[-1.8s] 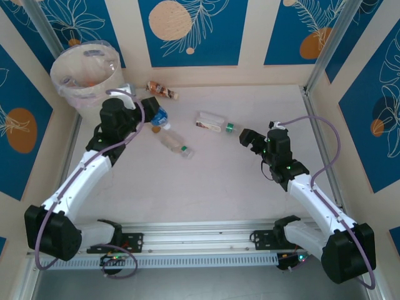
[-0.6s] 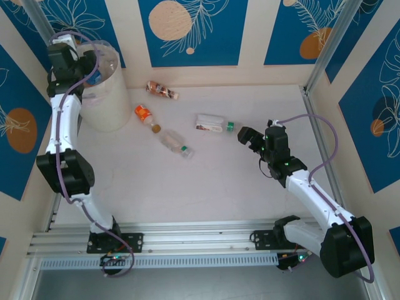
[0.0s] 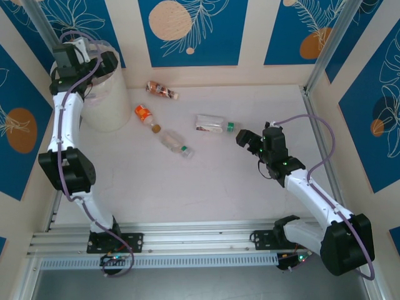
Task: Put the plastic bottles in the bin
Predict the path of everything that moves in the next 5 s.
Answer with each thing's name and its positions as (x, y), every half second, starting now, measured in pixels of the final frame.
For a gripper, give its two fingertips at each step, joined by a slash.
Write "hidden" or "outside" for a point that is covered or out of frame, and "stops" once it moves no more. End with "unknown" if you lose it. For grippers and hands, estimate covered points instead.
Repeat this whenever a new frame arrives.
slim clear bottle with green band: (176, 144) (176, 144) (176, 144) (176, 144) (176, 144) (175, 144) (174, 144) (174, 143) (171, 135) (149, 117) (119, 74)
robot's left gripper: (95, 66)/(114, 58) (117, 67)/(139, 63) (142, 103)/(162, 94) (154, 142)/(172, 129) (161, 144)/(176, 129) (162, 142)/(172, 131) (161, 142)/(170, 135) (165, 135)/(174, 129) (166, 122)/(175, 118) (144, 101)/(152, 99) (105, 46)/(121, 47)
robot's right gripper: (242, 134)/(260, 143) (244, 134)/(263, 143) (242, 137)/(262, 142) (242, 137)/(262, 141) (243, 139)/(263, 144) (244, 139)/(265, 143) (245, 139)/(265, 143) (245, 138)/(265, 143) (240, 135)/(258, 138) (224, 134)/(242, 131) (217, 133)/(234, 129)

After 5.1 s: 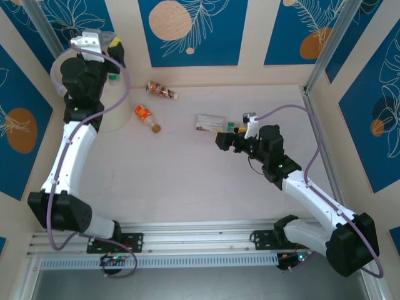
slim clear bottle with green band: (113, 64) (98, 56) (100, 61) (106, 61) (109, 61) (107, 58) (96, 62) (94, 72) (95, 75) stops
robot's left gripper: (99, 38)/(115, 39) (77, 28)/(92, 28) (94, 51)/(111, 48) (87, 54)/(109, 47) (99, 55)/(118, 53) (99, 49)/(112, 49) (80, 36)/(94, 41) (72, 42)/(97, 54) (102, 40)/(128, 46) (139, 82)/(162, 82) (150, 117)/(170, 112)
robot's right gripper: (217, 133)/(234, 129) (213, 130)/(231, 126) (207, 127)/(225, 124) (205, 129)/(224, 125) (206, 129)/(225, 125) (203, 129)/(222, 125) (204, 129)/(223, 124) (203, 129)/(222, 125) (210, 129)/(230, 126) (231, 129)/(250, 132) (227, 133)/(246, 130)

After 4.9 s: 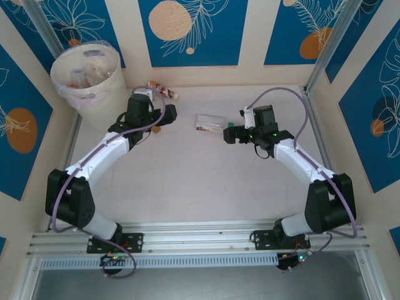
orange-label bottle: (147, 118) (147, 118) (147, 117) (150, 115) (155, 111) (154, 96) (129, 63) (96, 43) (84, 57) (85, 68) (85, 72)
robot's left gripper: (151, 113)/(172, 109) (142, 129)/(160, 120) (140, 121)/(154, 112) (146, 120)/(155, 116) (152, 123)/(161, 119) (154, 97)/(164, 97) (126, 65)/(139, 67) (85, 37)/(100, 39) (73, 52)/(87, 57) (61, 49)/(86, 59) (59, 52)/(86, 53)
robot's right gripper: (227, 133)/(246, 130) (227, 132)/(247, 131) (231, 129)/(251, 128) (232, 129)/(253, 128) (232, 128)/(252, 127) (232, 125)/(251, 121) (226, 126)/(244, 121) (218, 124)/(235, 119) (212, 122)/(229, 117) (210, 121)/(227, 117) (212, 120)/(230, 115)

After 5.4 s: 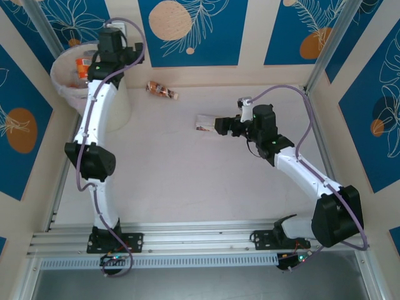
brown-label bottle: (161, 91) (161, 91) (161, 91) (161, 93) (159, 88) (158, 86) (158, 86) (167, 87) (180, 90) (193, 95) (200, 94)
robot's left gripper: (110, 49)/(135, 48) (146, 67)/(168, 61) (162, 89)/(178, 78) (171, 92)/(183, 80) (173, 86)/(186, 76) (139, 79)/(157, 74) (138, 82)/(155, 76) (152, 86)/(167, 81) (166, 90)/(180, 90) (179, 97)/(194, 100) (188, 102)/(206, 102)
robot's right gripper: (217, 119)/(236, 116) (226, 121)/(246, 120) (232, 122)/(252, 122) (230, 124)/(249, 125) (229, 124)/(248, 125) (229, 124)/(248, 125) (228, 121)/(247, 123) (226, 119)/(245, 121) (225, 119)/(243, 121) (224, 119)/(243, 121) (219, 107)/(237, 110)

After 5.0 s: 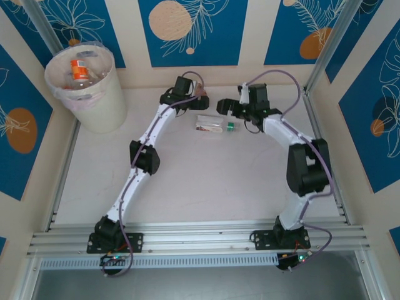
brown-label bottle: (200, 94) (203, 94) (201, 94) (199, 94) (197, 94) (193, 94) (190, 93) (191, 93) (188, 85) (175, 65) (109, 52)
robot's left gripper: (188, 102)/(206, 102) (192, 99)/(207, 95) (194, 98)/(208, 94) (193, 99)/(207, 96) (191, 101)/(205, 98) (183, 103)/(195, 102) (181, 104)/(191, 103) (182, 104)/(191, 104) (181, 92)/(189, 91) (163, 78)/(173, 78) (77, 65)/(90, 61)
robot's right gripper: (219, 106)/(236, 109) (215, 86)/(225, 92) (208, 94)/(210, 97) (207, 96)/(207, 96) (230, 86)/(232, 88) (239, 93)/(247, 101) (242, 89)/(256, 99) (246, 95)/(261, 105) (249, 102)/(265, 111) stops

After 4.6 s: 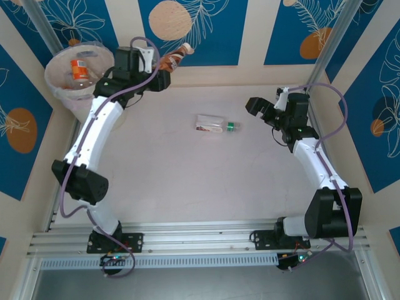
brown-label bottle: (173, 61) (93, 50) (85, 64) (92, 76) (90, 77) hidden (90, 77) stops
wide clear bottle with white label: (216, 124) (216, 124) (216, 124) (216, 124) (216, 124) (216, 124) (212, 125) (204, 127) (197, 130) (191, 134) (188, 134)
robot's left gripper: (156, 76)/(167, 77) (70, 68)/(83, 64) (85, 82)/(95, 76) (76, 69)/(98, 55) (140, 71)/(164, 72) (132, 71)/(157, 76) (139, 94)/(162, 98) (147, 106)/(167, 106) (169, 127)/(181, 121) (177, 130)/(187, 121) (182, 126)/(187, 121)
robot's right gripper: (249, 102)/(264, 110) (250, 103)/(265, 111) (250, 105)/(266, 113) (251, 106)/(266, 114) (244, 114)/(260, 118) (237, 132)/(247, 121) (228, 138)/(231, 124) (226, 139)/(227, 133) (212, 145)/(215, 138) (198, 153)/(202, 147) (195, 158)/(201, 149)

